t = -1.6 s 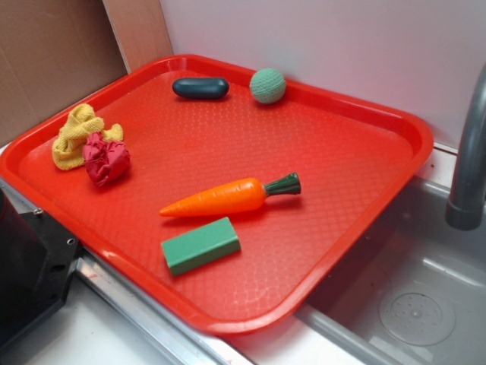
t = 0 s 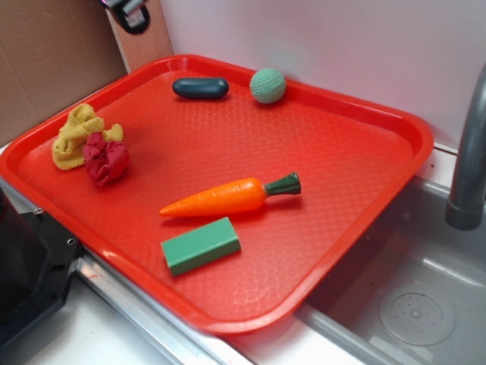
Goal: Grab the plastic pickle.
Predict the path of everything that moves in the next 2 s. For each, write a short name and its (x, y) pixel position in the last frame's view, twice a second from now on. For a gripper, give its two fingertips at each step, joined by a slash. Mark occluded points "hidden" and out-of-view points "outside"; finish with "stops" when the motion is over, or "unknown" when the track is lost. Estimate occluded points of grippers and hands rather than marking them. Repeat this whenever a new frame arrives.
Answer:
dark green plastic pickle: (200, 88) (200, 88) (200, 88) (198, 84) (178, 68)
robot's right gripper: (127, 14)/(147, 33) (162, 47)/(177, 69) (189, 77)/(197, 101) (207, 87)/(210, 105) (189, 84)/(196, 98)

